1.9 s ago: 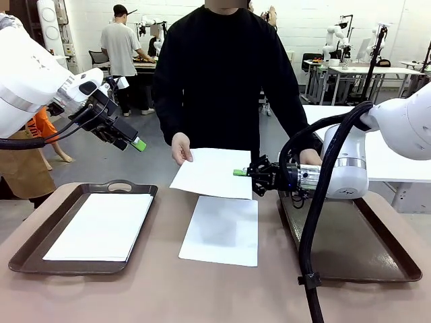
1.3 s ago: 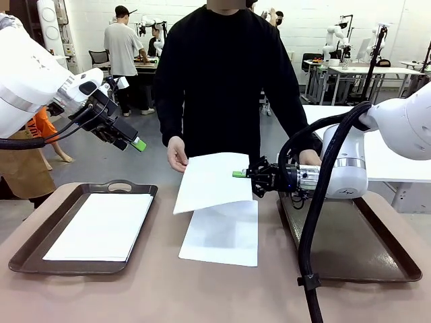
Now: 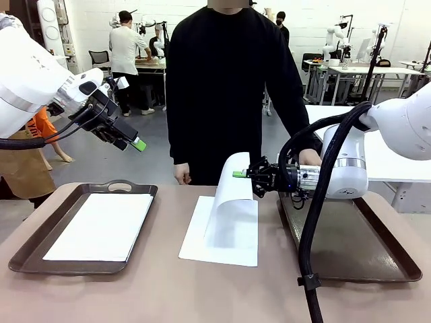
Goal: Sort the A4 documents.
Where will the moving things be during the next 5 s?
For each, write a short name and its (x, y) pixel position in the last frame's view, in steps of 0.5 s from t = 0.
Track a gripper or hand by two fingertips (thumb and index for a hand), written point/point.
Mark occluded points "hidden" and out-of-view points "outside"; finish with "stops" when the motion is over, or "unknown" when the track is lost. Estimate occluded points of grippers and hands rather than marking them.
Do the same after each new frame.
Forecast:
white A4 sheet: (229, 195) (230, 196) (242, 194) (269, 192) (288, 201) (306, 225) (311, 227) (321, 221) (331, 229) (339, 229) (337, 229)
robot's right gripper: (232, 176)/(232, 176) (232, 176)/(232, 176) (241, 175)/(241, 174) (275, 175)/(275, 174) (295, 182)/(295, 181) (308, 208)/(308, 207) (321, 212)/(321, 212) (335, 212)/(335, 212) (346, 219)/(346, 219) (354, 223)/(354, 222) (352, 223)/(352, 223)

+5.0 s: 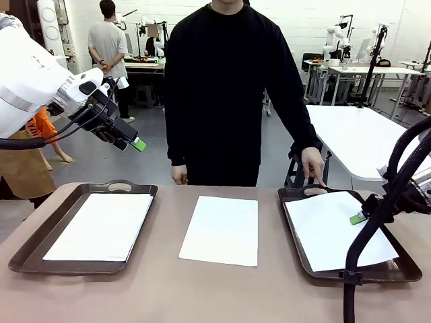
white A4 sheet: (337, 229) (336, 228) (342, 227) (351, 227) (353, 226) (351, 225) (348, 228) (339, 233) (331, 238) stops
robot's right gripper: (352, 223)/(352, 223) (354, 223)/(350, 219) (366, 225)/(353, 216) (376, 225)/(357, 217) (377, 225)/(356, 220) (381, 219)/(358, 217) stops

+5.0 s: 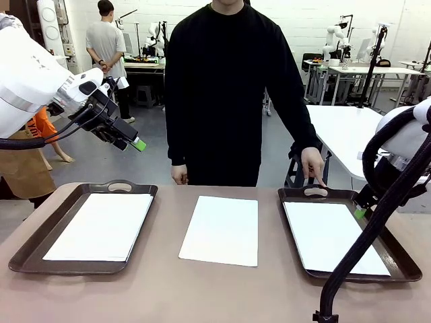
hand on the left: (179, 184)/(185, 181) (180, 184)/(185, 181) (179, 184)/(185, 181) (179, 184)/(185, 181) (180, 184)/(185, 181) (180, 184)/(185, 181) (179, 184)/(185, 180) (179, 184)/(185, 180) (179, 184)/(185, 180) (185, 176)/(186, 181) (195, 188)/(196, 195)
hand on the right: (306, 178)/(325, 186) (306, 178)/(325, 186) (281, 174)/(293, 179) (255, 171)/(260, 172) (252, 174)/(256, 178) (251, 173)/(255, 178) (251, 171)/(254, 177) (250, 171)/(254, 176) (250, 171)/(253, 176) (244, 166)/(249, 169) (248, 197)/(263, 205)
robot's right gripper: (382, 217)/(358, 217) (382, 217)/(358, 217) (382, 217)/(358, 217) (382, 217)/(358, 217) (386, 188)/(364, 181) (360, 156)/(353, 148) (347, 134)/(345, 134) (343, 141)/(341, 141) stops

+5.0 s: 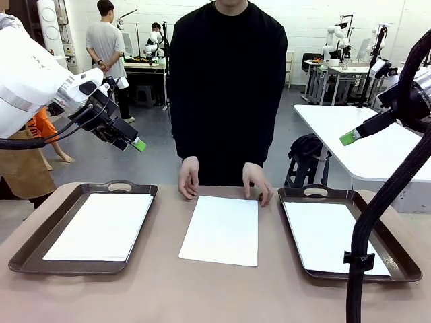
white A4 sheet: (223, 230) (222, 229) (206, 214) (208, 185) (205, 158) (207, 155) (210, 153) (211, 151) (211, 151) (208, 152) (203, 149)
hand on the left: (195, 188)/(196, 195) (203, 190)/(201, 196) (192, 185)/(187, 188) (184, 160)/(182, 166) (184, 151)/(178, 155) (188, 148)/(182, 152) (193, 145)/(186, 149) (193, 144)/(186, 148) (189, 145)/(182, 148) (180, 147)/(173, 147) (178, 144)/(171, 145)
hand on the right: (248, 197)/(263, 205) (242, 201)/(259, 208) (244, 176)/(246, 184) (222, 163)/(227, 171) (233, 154)/(239, 157) (238, 152)/(243, 156) (242, 150)/(247, 154) (242, 149)/(247, 153) (267, 159)/(278, 165) (312, 179)/(334, 188) (315, 180)/(337, 189)

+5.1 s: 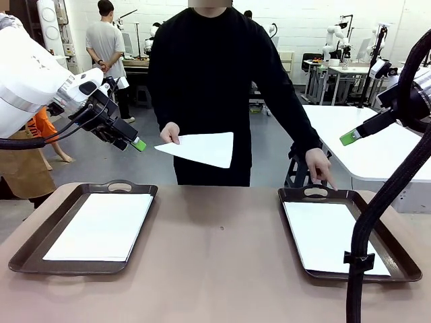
white A4 sheet: (202, 148) (203, 145) (207, 145) (210, 145) (214, 146) (215, 147) (218, 150) (220, 152) stops
hand on the left: (178, 143)/(171, 145) (182, 141)/(175, 143) (185, 140)/(178, 141) (188, 139)/(180, 141) (190, 139)/(183, 141) (191, 140)/(184, 142) (192, 141)/(185, 144) (194, 142)/(187, 145) stops
hand on the right: (315, 180)/(336, 189) (317, 181)/(339, 190) (318, 182)/(339, 189) (320, 181)/(342, 189) (322, 180)/(345, 188) (322, 180)/(346, 188) (323, 180)/(347, 188) stops
robot's right gripper: (343, 141)/(342, 142) (343, 141)/(342, 142) (340, 144)/(338, 144) (320, 156)/(313, 151) (291, 186)/(283, 168) (270, 182)/(266, 157) (251, 174)/(250, 148) (244, 174)/(243, 149) (242, 174)/(241, 150) (242, 168)/(242, 145) (237, 165)/(237, 149)

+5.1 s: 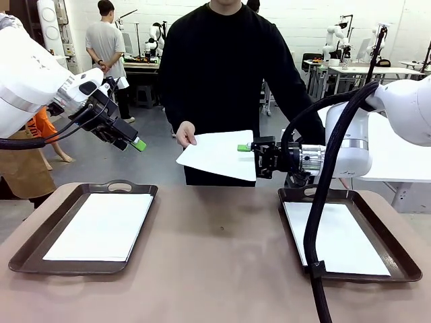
white A4 sheet: (222, 154) (223, 156) (226, 159) (230, 165) (233, 170) (232, 170) (232, 170) (240, 167) (262, 168) (290, 181) (308, 202)
hand on the left: (195, 144)/(188, 147) (196, 145)/(188, 148) (191, 154)/(187, 155) (182, 168)/(183, 167) (176, 180)/(182, 178) (180, 183)/(186, 182) stops
robot's right gripper: (236, 164)/(236, 150) (237, 159)/(237, 156) (236, 158)/(236, 158) (236, 158)/(236, 158) (236, 158)/(236, 158) (236, 158)/(236, 158) (236, 158)/(236, 158) (237, 158)/(237, 158) (277, 154)/(277, 154) (307, 165)/(307, 165) (315, 194)/(315, 194)

